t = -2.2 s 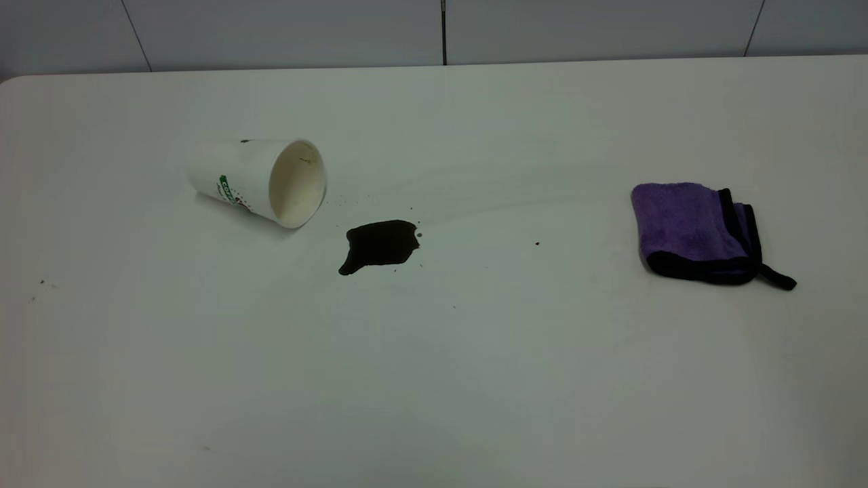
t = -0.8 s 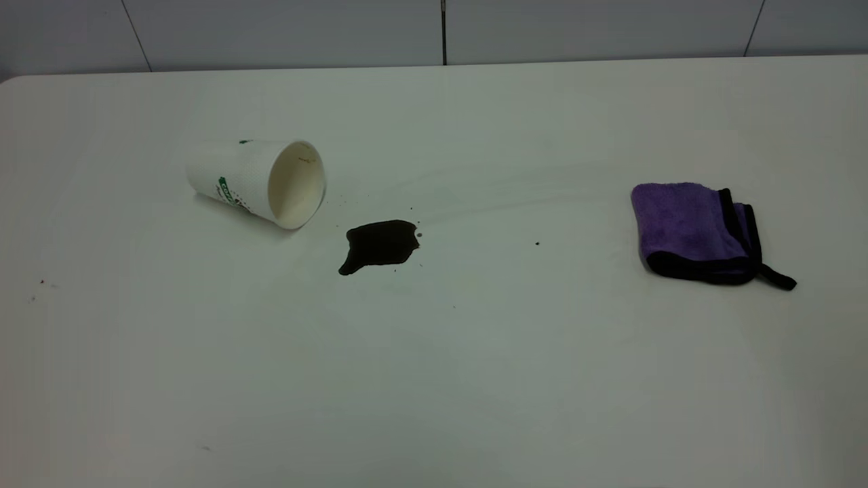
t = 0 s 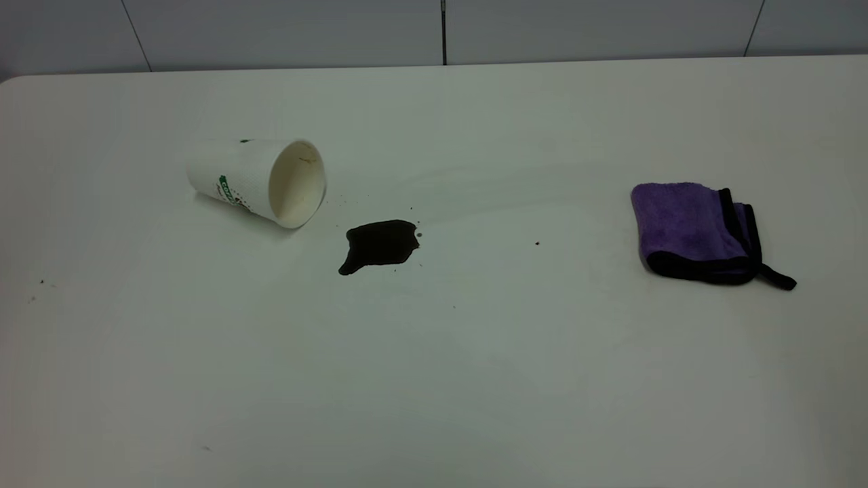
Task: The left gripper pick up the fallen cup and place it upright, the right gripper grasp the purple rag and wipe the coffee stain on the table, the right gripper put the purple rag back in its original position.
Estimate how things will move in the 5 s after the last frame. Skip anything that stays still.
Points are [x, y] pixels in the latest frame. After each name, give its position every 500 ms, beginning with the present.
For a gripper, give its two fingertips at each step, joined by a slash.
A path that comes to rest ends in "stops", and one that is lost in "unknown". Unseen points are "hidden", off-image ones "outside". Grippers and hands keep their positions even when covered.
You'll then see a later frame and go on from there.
white paper coffee cup: [259, 182] [259, 182] [259, 182] [259, 182] [260, 150] [262, 93] [263, 50] [260, 86] [258, 121] [256, 144] [256, 144]
robot's left gripper: outside outside outside/[217, 56] [251, 85]/[295, 141] [252, 124]/[275, 164] [225, 85]/[225, 86] [232, 10]/[233, 11] [215, 72]/[215, 72] [218, 122]/[230, 119] outside outside

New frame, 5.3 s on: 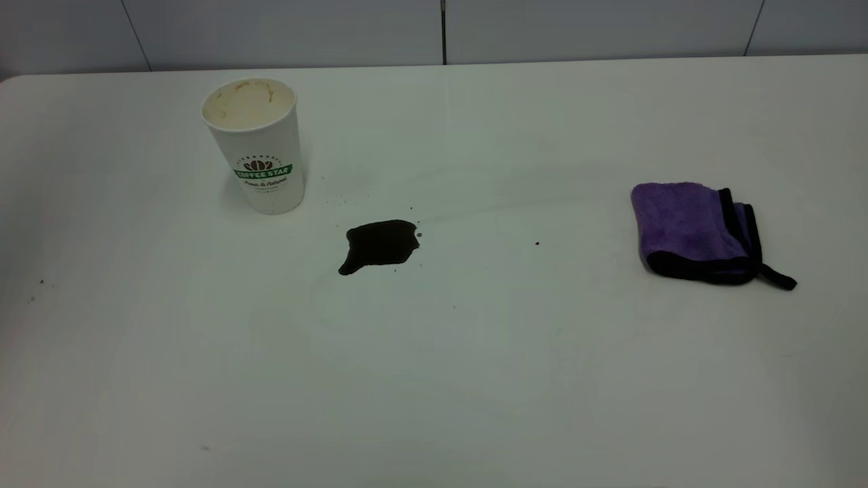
robot's right gripper: outside outside outside outside outside outside outside outside [810, 68]/outside [655, 184]/[719, 170] [645, 225]/[703, 213]

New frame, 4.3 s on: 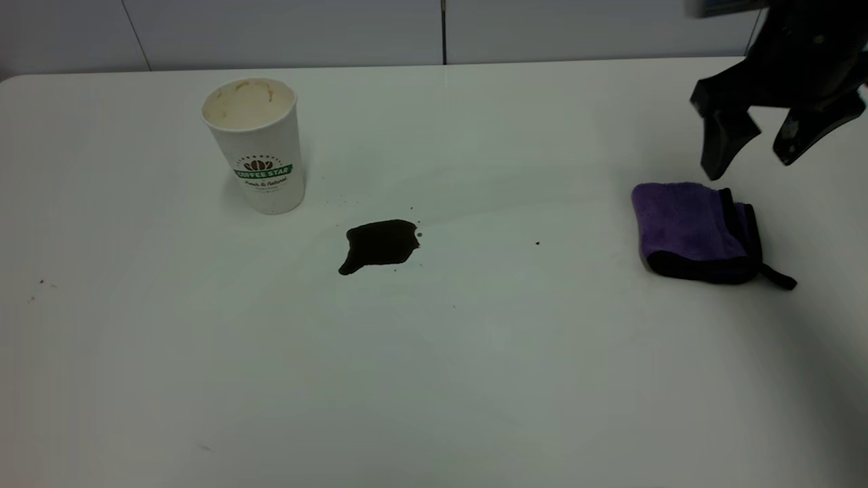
purple rag with black trim: [701, 235] [701, 235] [701, 236] [586, 204] [443, 221] [385, 258] [400, 253] [426, 236] [410, 245] [348, 280] [392, 228]
robot's right gripper: [686, 150]/[756, 136] [645, 200]/[707, 187] [654, 223]/[682, 218] [573, 191]/[578, 190] [392, 190]/[397, 188] [327, 246]/[332, 244] [331, 247]/[336, 244] [353, 223]/[358, 221] [398, 238]/[403, 236] [280, 275]/[286, 273] [370, 203]/[375, 202]

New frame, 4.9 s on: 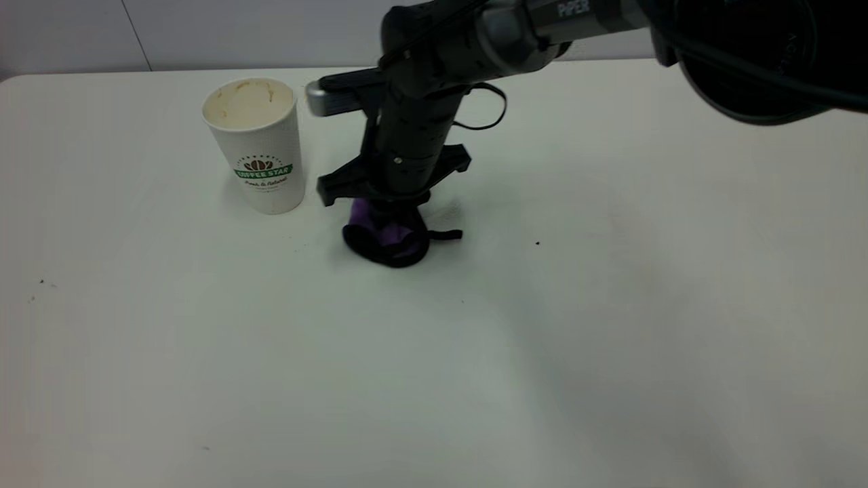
purple rag with black trim: [388, 229] [415, 223] [441, 216] [493, 208] [648, 191] [690, 192] stops
robot's right gripper: [345, 212]/[350, 211] [440, 212]/[445, 211] [315, 249]/[321, 247] [467, 198]/[472, 198] [619, 187]/[628, 186] [639, 95]/[699, 86] outside outside outside outside outside

